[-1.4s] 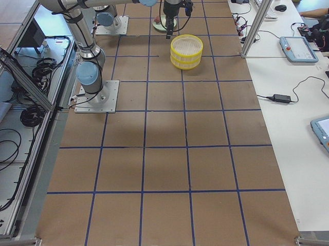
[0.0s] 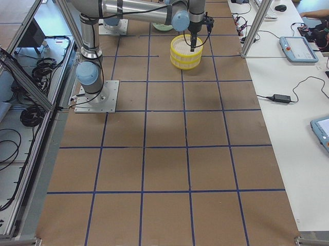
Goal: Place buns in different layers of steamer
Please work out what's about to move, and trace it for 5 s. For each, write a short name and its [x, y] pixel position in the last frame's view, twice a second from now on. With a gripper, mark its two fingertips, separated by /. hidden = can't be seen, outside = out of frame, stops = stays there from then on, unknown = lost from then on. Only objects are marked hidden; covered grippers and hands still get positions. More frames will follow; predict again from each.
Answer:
yellow steamer layer: [187, 49] [187, 49] [187, 49] [187, 48] [188, 46] [188, 45] [190, 62] [190, 69] [190, 67] [189, 58] [189, 50]
right gripper: [192, 52]/[192, 49] [190, 55]/[190, 53] [188, 59]/[188, 57] [187, 60]/[187, 58] [188, 58]/[188, 56] [190, 57]/[190, 55] [194, 73]/[194, 71] [195, 80]/[195, 78] [193, 79]/[193, 77] [191, 69]/[191, 67] [189, 61]/[189, 59]
left gripper: outside outside outside [168, 18]/[173, 18] [168, 18]/[173, 18] [169, 19]/[174, 19] [183, 22]/[188, 22] [187, 29]/[192, 29] [184, 34]/[190, 34] [178, 26]/[184, 26] [172, 19]/[178, 19]

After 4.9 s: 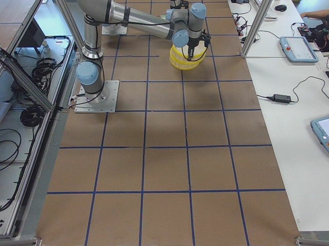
right gripper: [189, 61]/[189, 59] [188, 60]/[188, 58] [186, 59]/[187, 58] [185, 59]/[186, 58] [185, 60]/[185, 58] [184, 61]/[185, 58] [186, 54]/[186, 51] [185, 48]/[186, 45] [179, 42]/[180, 40] stops
left gripper: [173, 19]/[179, 19] [167, 19]/[173, 19] [162, 18]/[166, 18] [160, 18]/[164, 18] [164, 17]/[169, 17] [174, 15]/[178, 15] [180, 25]/[185, 25] [184, 33]/[189, 33] [182, 40]/[189, 40] outside outside

